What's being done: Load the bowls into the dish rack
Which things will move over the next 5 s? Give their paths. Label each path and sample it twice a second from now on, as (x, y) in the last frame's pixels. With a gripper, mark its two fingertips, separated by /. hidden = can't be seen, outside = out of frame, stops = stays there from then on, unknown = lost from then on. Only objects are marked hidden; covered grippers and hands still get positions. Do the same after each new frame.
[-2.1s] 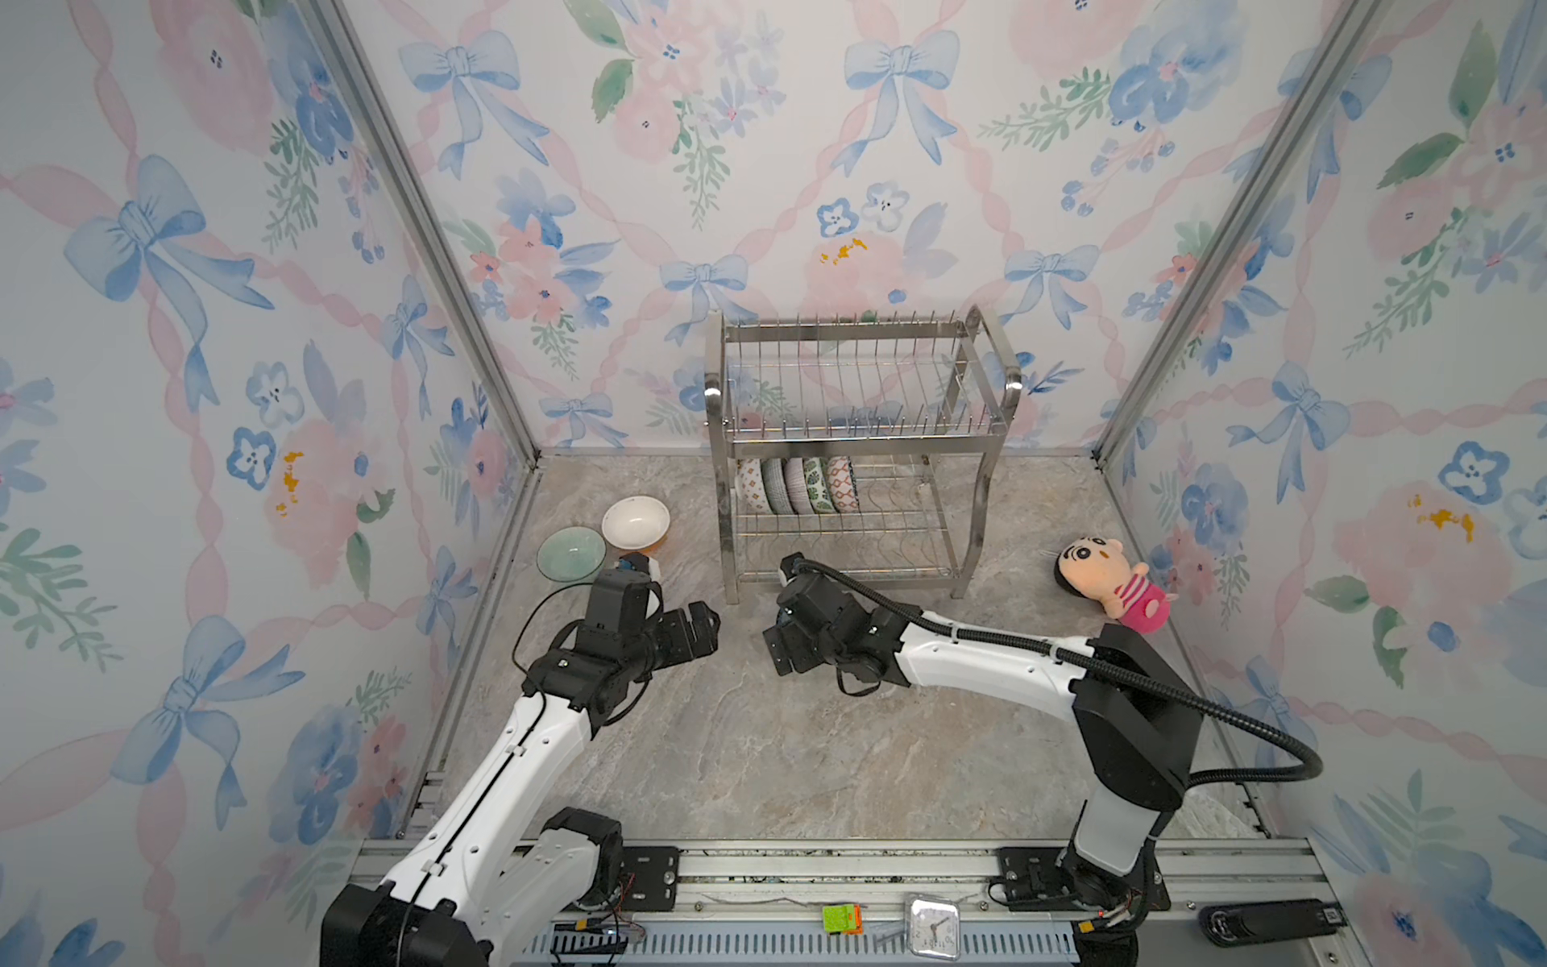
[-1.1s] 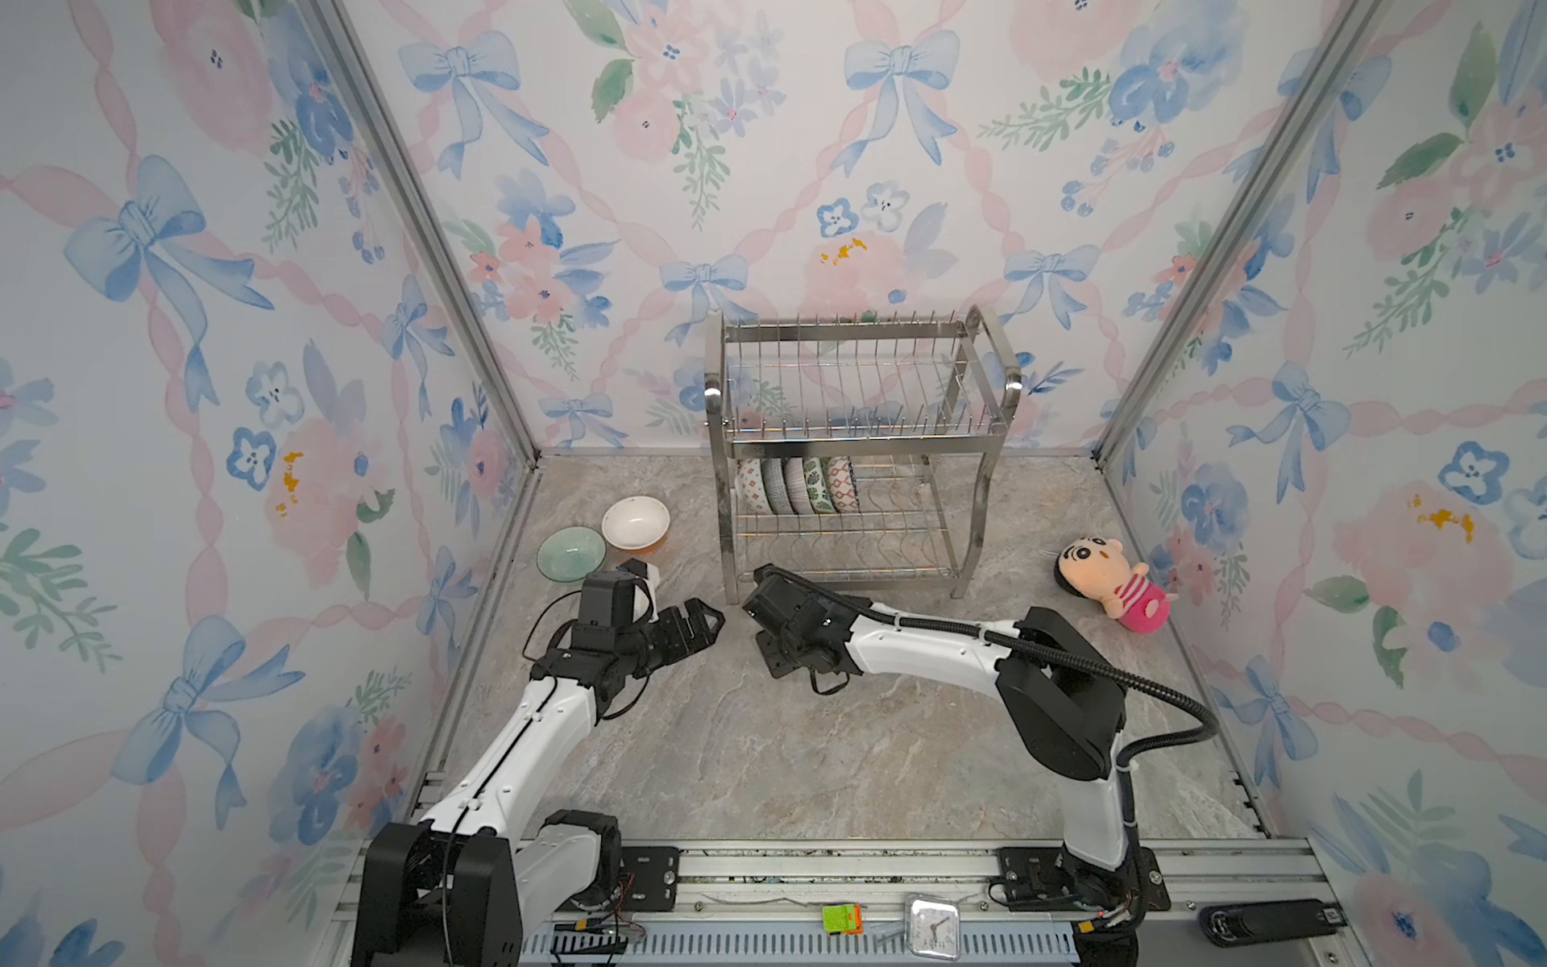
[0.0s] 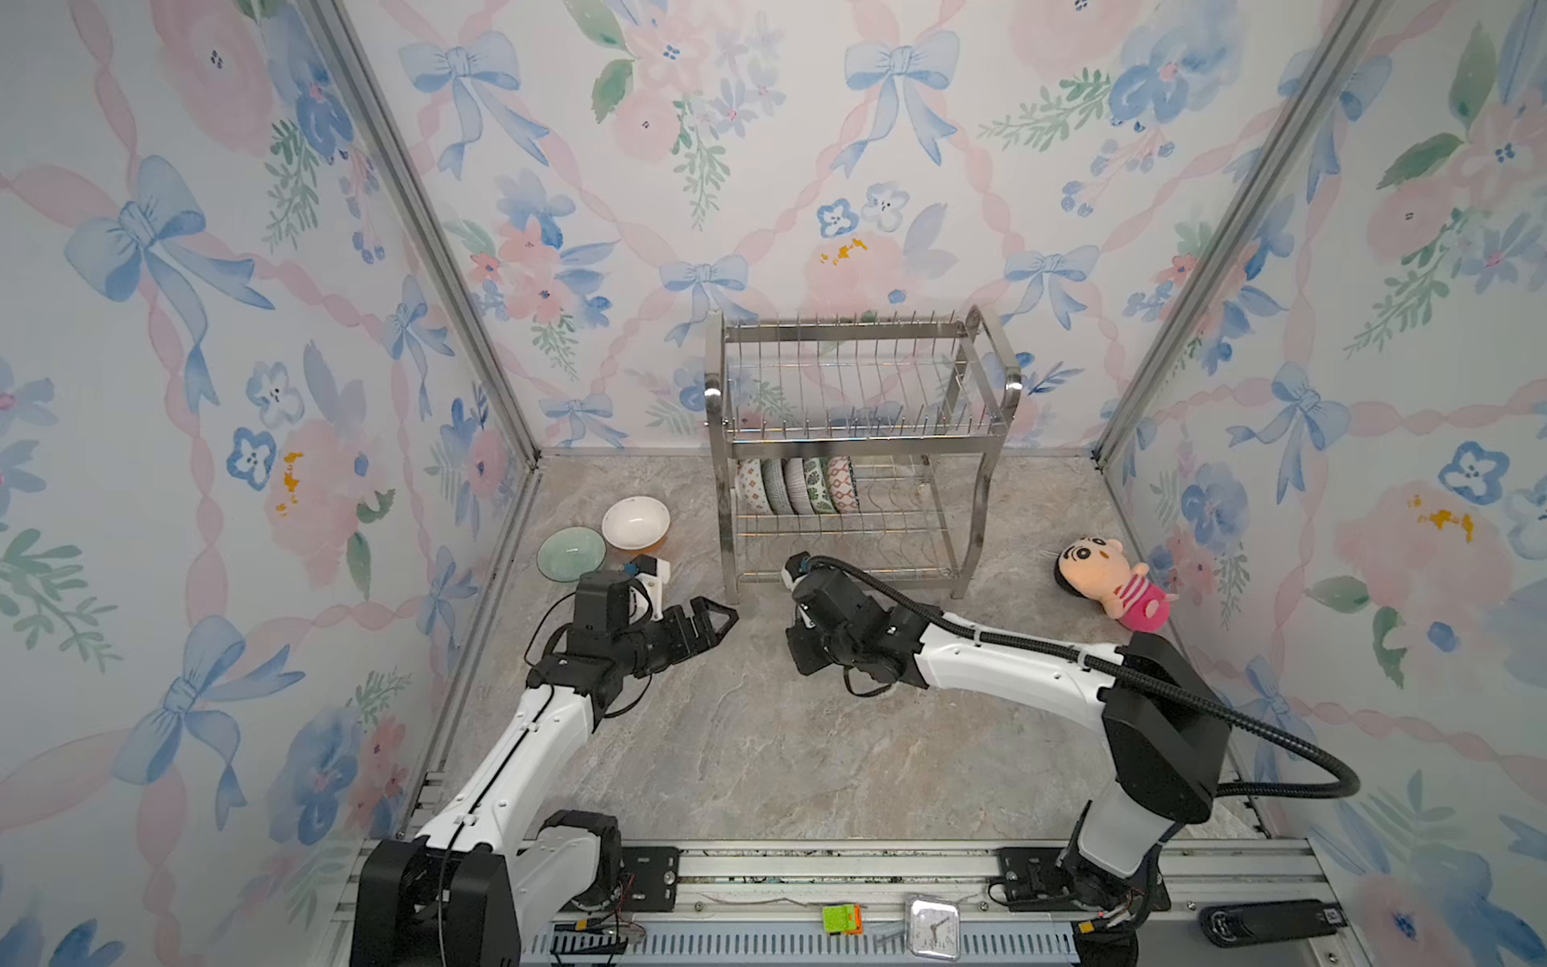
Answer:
blue patterned bowl: hidden (882, 529) (882, 512) (882, 494) (873, 487) stops
robot's left gripper: (697, 636)/(737, 616) (744, 599)/(784, 589) (787, 581)/(833, 578) (785, 562)/(835, 553) stops
robot's right gripper: (795, 632)/(798, 631) (858, 540)/(860, 540) (871, 520)/(874, 520) (869, 488)/(872, 489) (868, 468)/(870, 469) (861, 458)/(862, 459) stops

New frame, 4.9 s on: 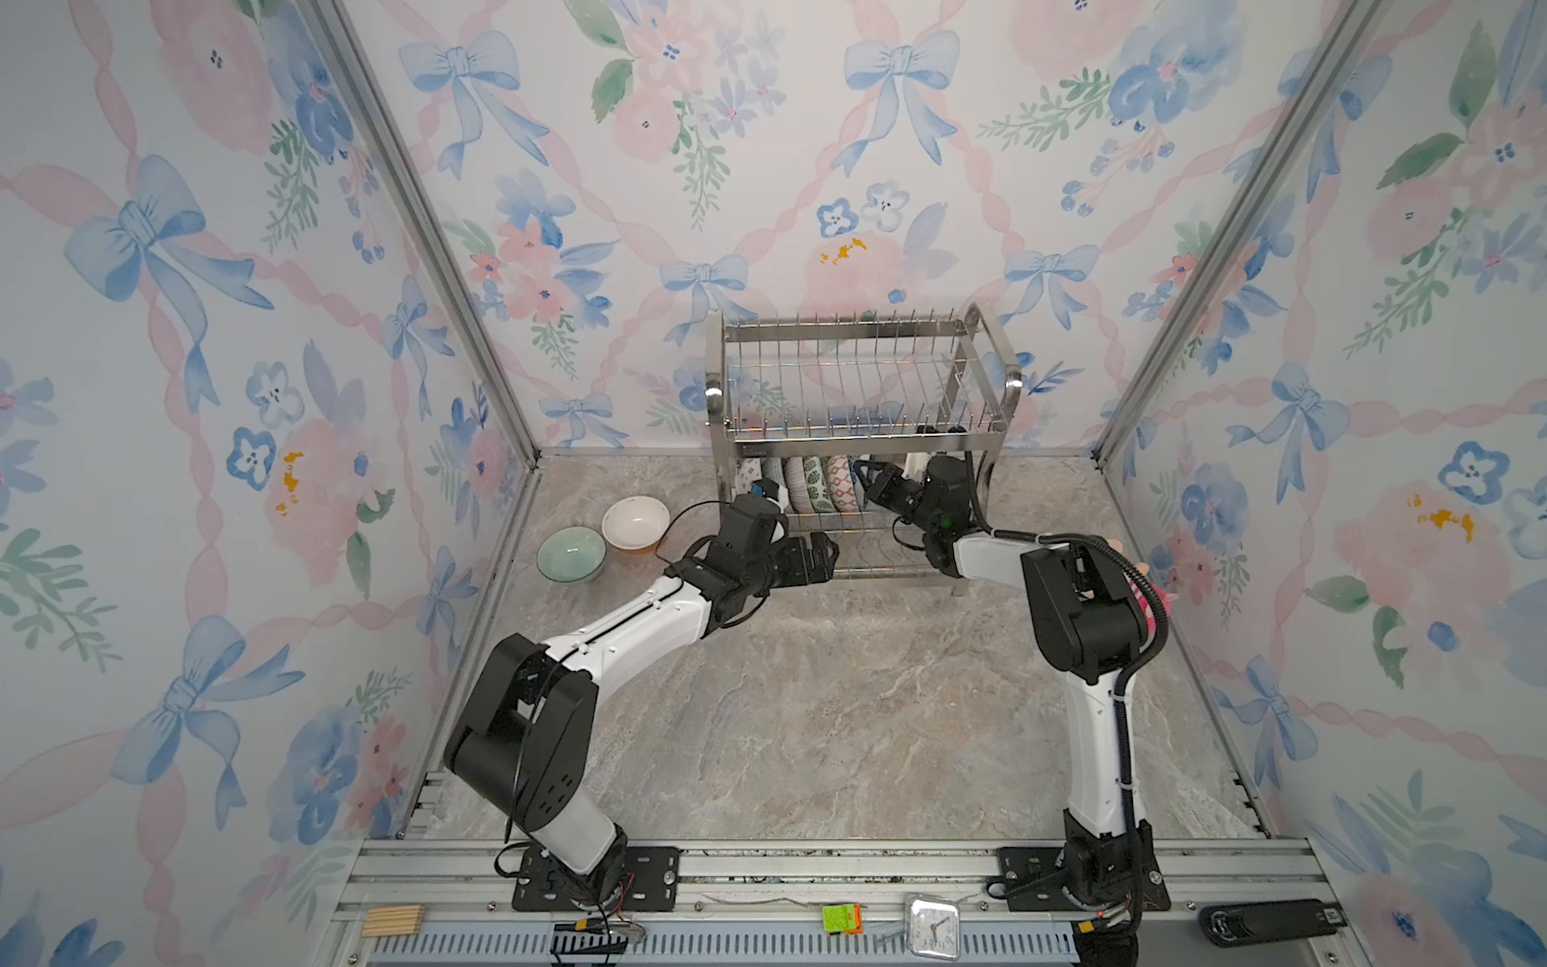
robot's left gripper: (785, 557)/(838, 550) (785, 557)/(838, 551) (784, 553)/(836, 547) (768, 558)/(822, 551) (731, 588)/(785, 576) (680, 598)/(736, 577) (590, 586)/(647, 556) (552, 572)/(607, 541) (571, 569)/(619, 554) (583, 570)/(616, 564) (586, 576)/(609, 571)
robot's right gripper: (855, 464)/(859, 466) (857, 460)/(864, 463) (862, 463)/(870, 466) (860, 484)/(871, 489) (861, 504)/(874, 508) (847, 536)/(865, 538) (830, 569)/(874, 557) (825, 588)/(872, 568) (799, 616)/(844, 584) stops

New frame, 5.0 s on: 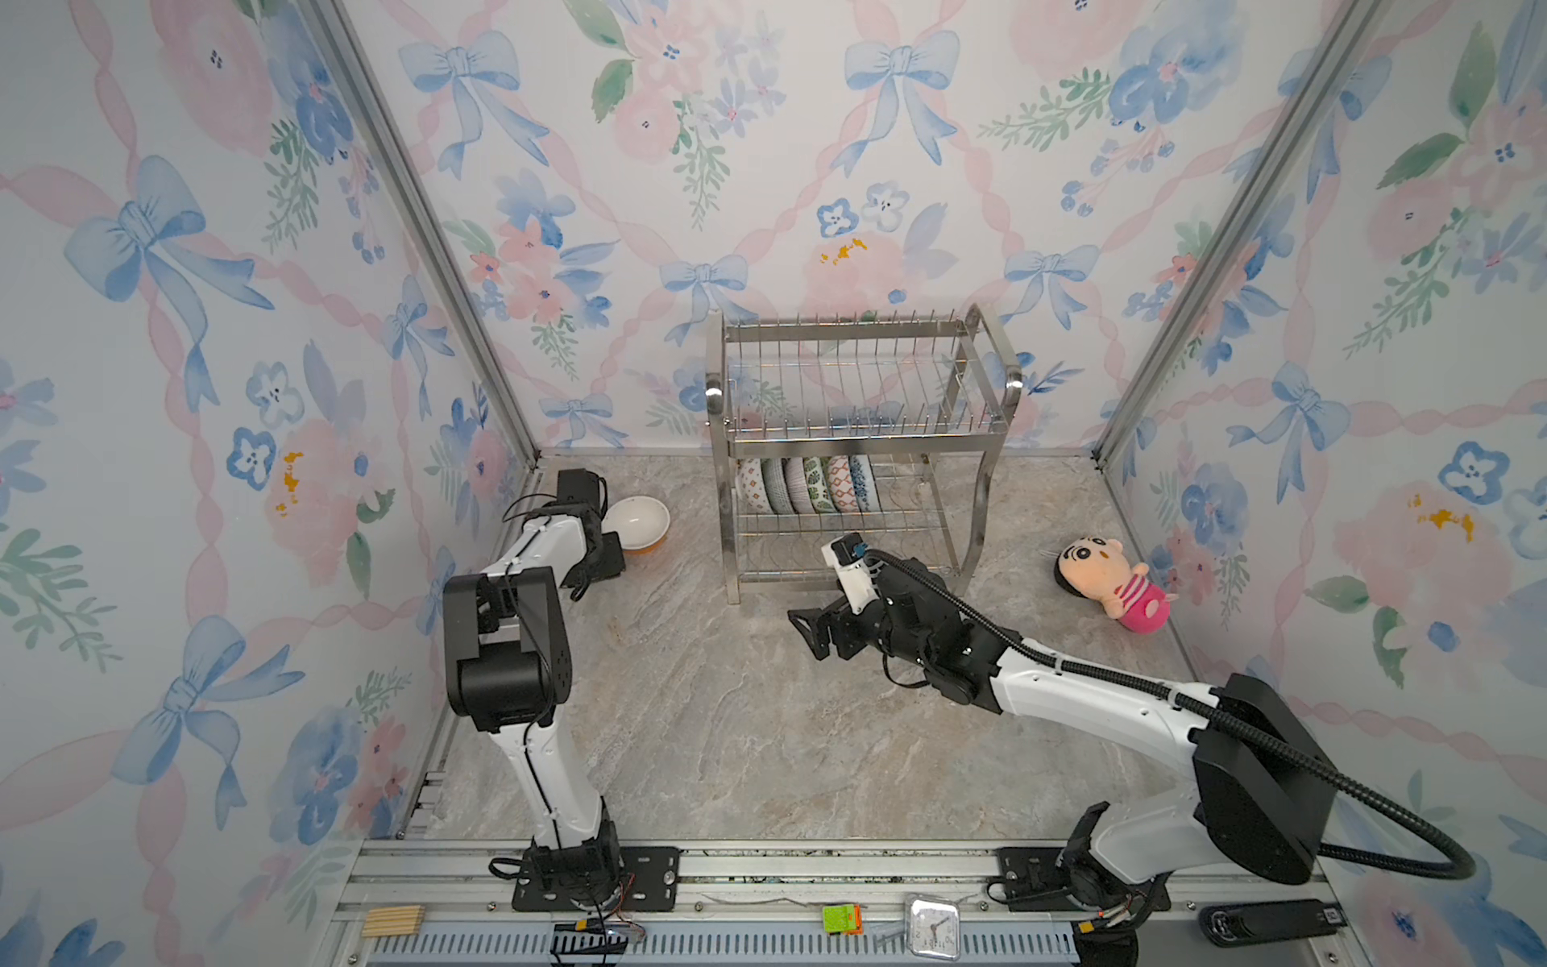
pale green bowl: hidden hidden (589, 588) (658, 605) (727, 621) (775, 632) (788, 633) (793, 633) (793, 633) (793, 633) hidden
robot's left gripper: (586, 576)/(609, 571) (585, 571)/(589, 570) (628, 578)/(631, 577) (691, 607)/(694, 607) (775, 638)/(779, 639) (814, 641)/(819, 643) (811, 638)/(830, 643) (794, 615)/(843, 624) (715, 563)/(775, 554) (658, 636)/(693, 600) (663, 635)/(690, 600)
robot's right gripper: (789, 616)/(835, 586) (788, 616)/(833, 587) (783, 617)/(826, 585) (795, 615)/(839, 581) (832, 600)/(879, 574) (867, 595)/(915, 575) (870, 596)/(918, 577) (871, 595)/(919, 577) (856, 609)/(904, 591) (764, 641)/(812, 611) (741, 664)/(781, 637)

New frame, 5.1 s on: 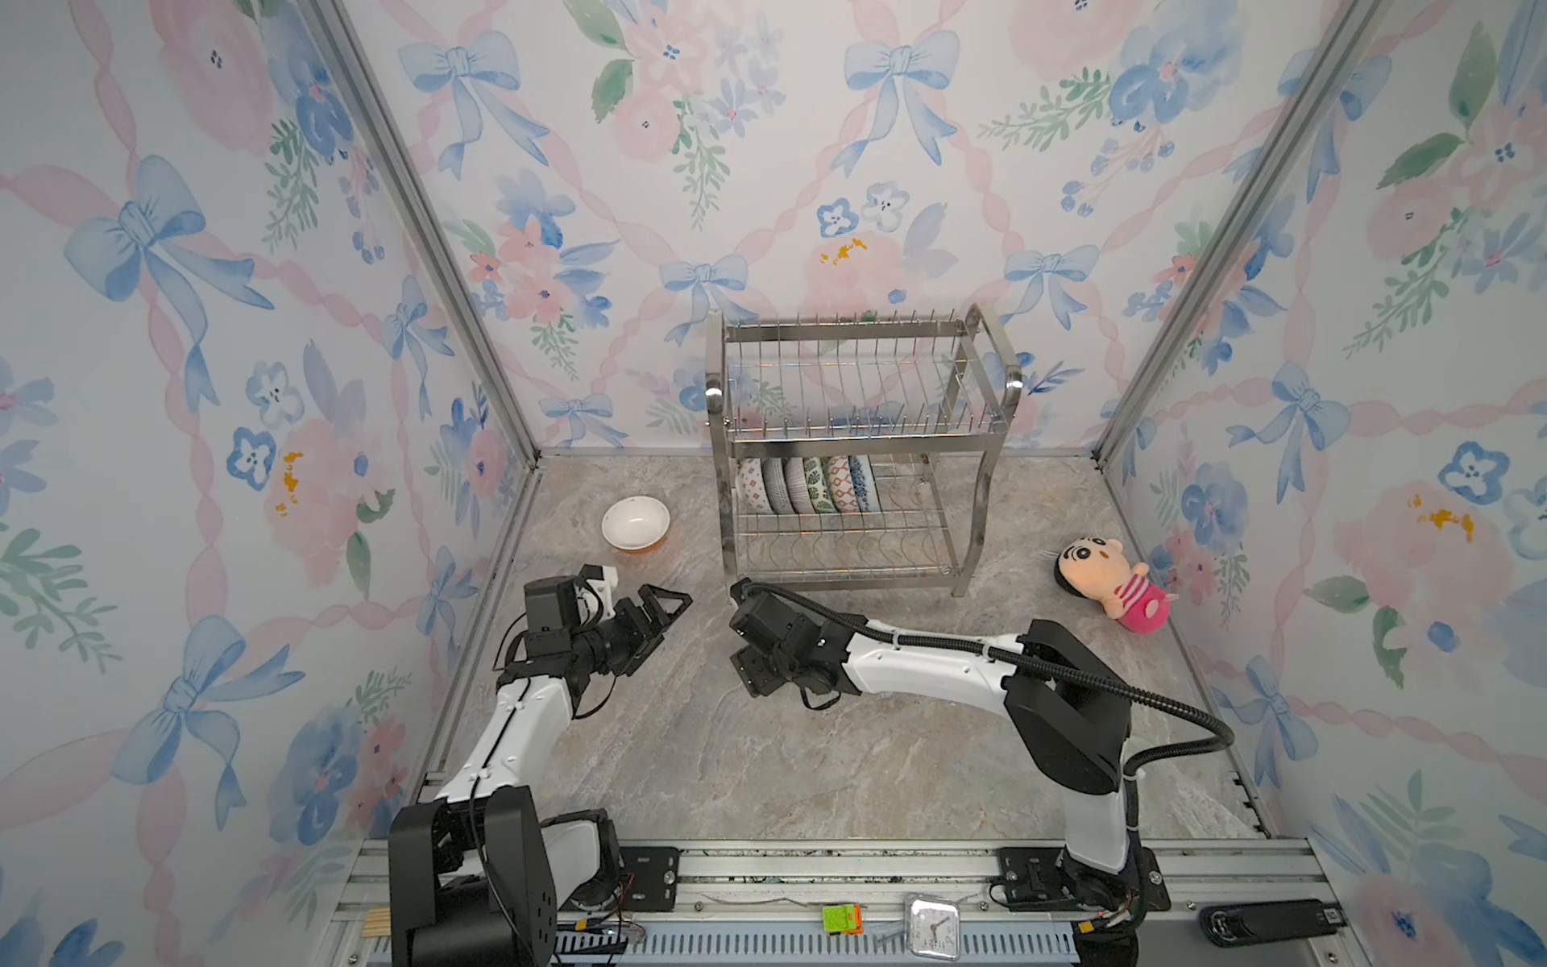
pale green bowl: hidden hidden hidden hidden hidden hidden (975, 569) (1076, 545) (1037, 481) (987, 471) (946, 471)
robot's left gripper: (663, 635)/(690, 600) (664, 637)/(690, 601) (666, 636)/(692, 600) (674, 636)/(702, 601) (674, 637)/(703, 601) (682, 630)/(713, 597) (728, 619)/(768, 600) (788, 608)/(835, 598) (830, 593)/(882, 586) (854, 563)/(913, 560) (859, 545)/(920, 544)
robot's right gripper: (742, 664)/(780, 638) (753, 661)/(774, 646) (756, 656)/(763, 651) (756, 649)/(760, 646) (762, 648)/(765, 645) (821, 643)/(824, 641) (953, 576)/(957, 576) (1063, 525)/(1066, 526) (1037, 451)/(1039, 453) (979, 435)/(980, 437) (944, 446)/(945, 447)

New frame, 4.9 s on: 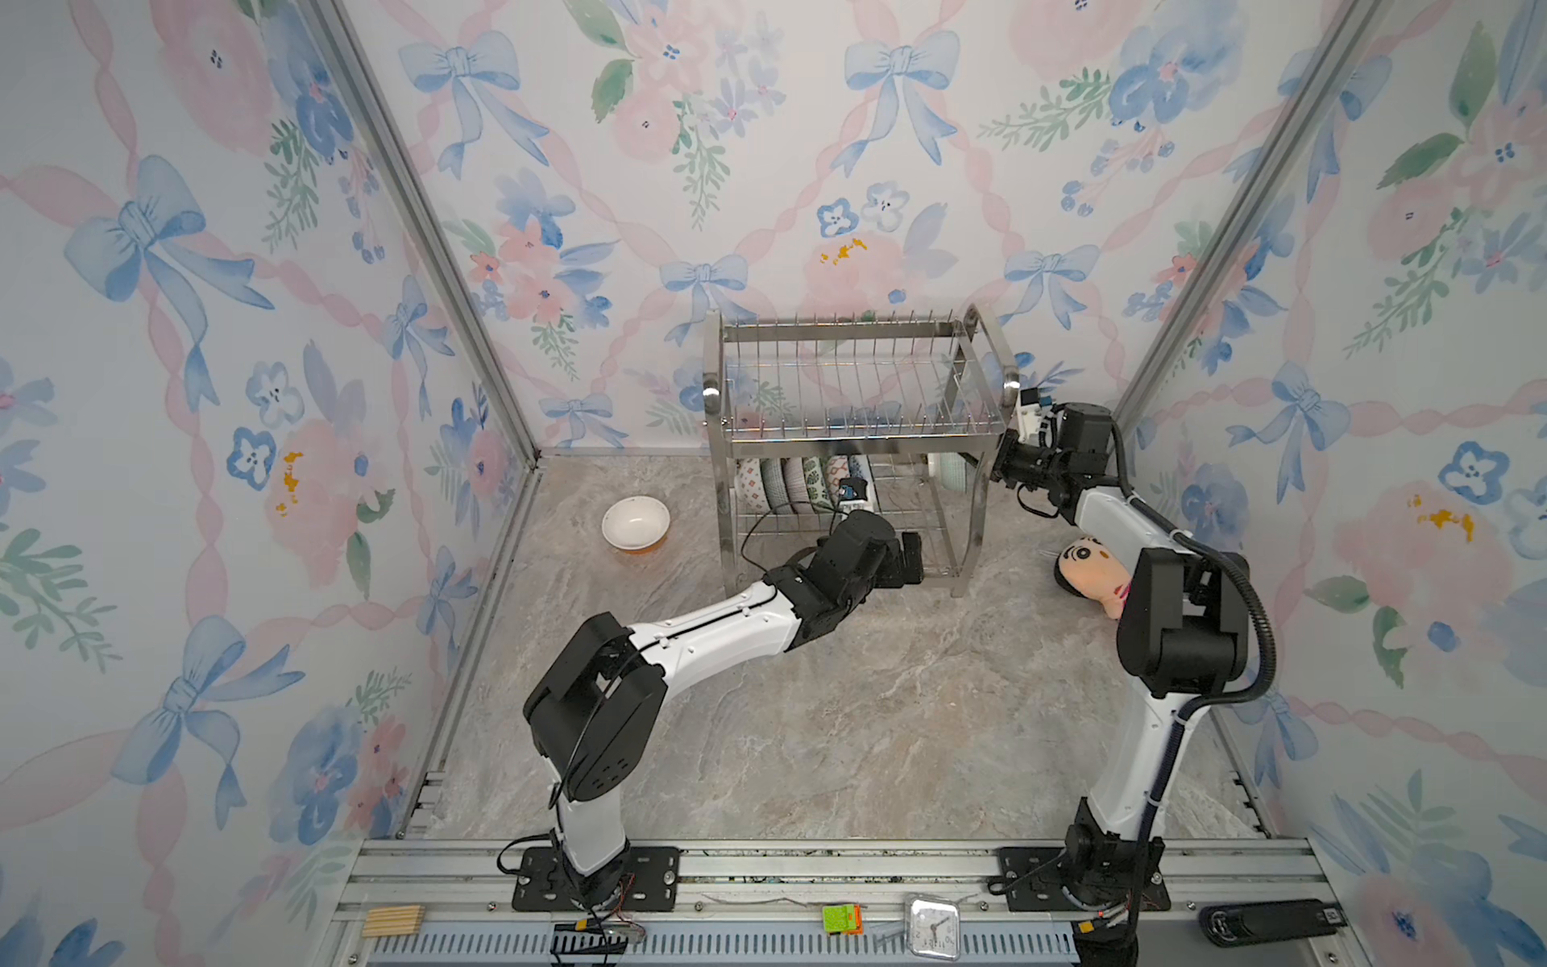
pale green bowl: (950, 469) (928, 477) (906, 484) (904, 488) (900, 490) (894, 491) (887, 491) stops
robot's left gripper: (860, 543)/(921, 541) (854, 549)/(915, 550) (850, 551)/(911, 553) (844, 556)/(906, 558) (842, 557)/(903, 559) stops
robot's right gripper: (951, 444)/(952, 445) (918, 448)/(919, 449) (904, 468)/(905, 470) (907, 471)/(908, 472) (903, 473)/(904, 474) (897, 471)/(898, 472) (888, 472)/(889, 474) stops

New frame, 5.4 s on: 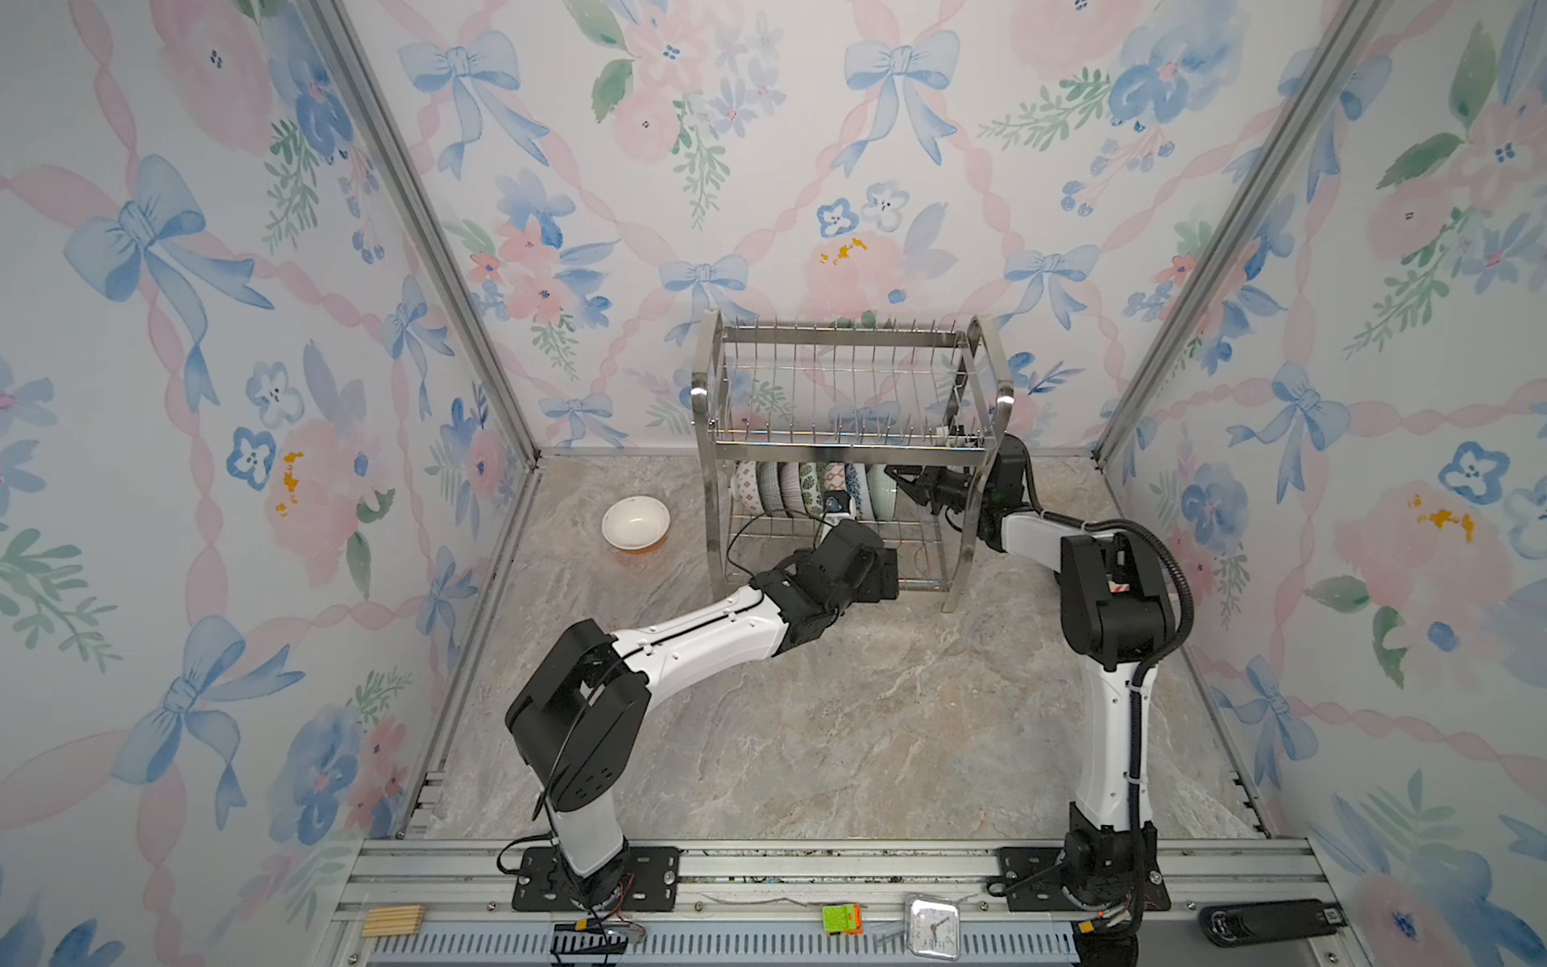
robot's left gripper: (830, 557)/(892, 558) (829, 557)/(891, 558) (828, 557)/(890, 557) (827, 557)/(889, 557) (827, 557)/(889, 558) (825, 558)/(887, 559) (804, 558)/(866, 557) (655, 556)/(718, 537) (589, 576)/(640, 544) (581, 573)/(619, 544) (598, 552)/(622, 532)
robot's right gripper: (884, 470)/(884, 472) (884, 473)/(885, 475) (884, 473)/(886, 476) (883, 473)/(887, 480) (887, 470)/(892, 480) (921, 468)/(927, 481) (982, 476)/(988, 494) (1025, 475)/(1056, 507) (983, 534)/(1038, 544) (840, 618)/(891, 583) (775, 603)/(822, 564)

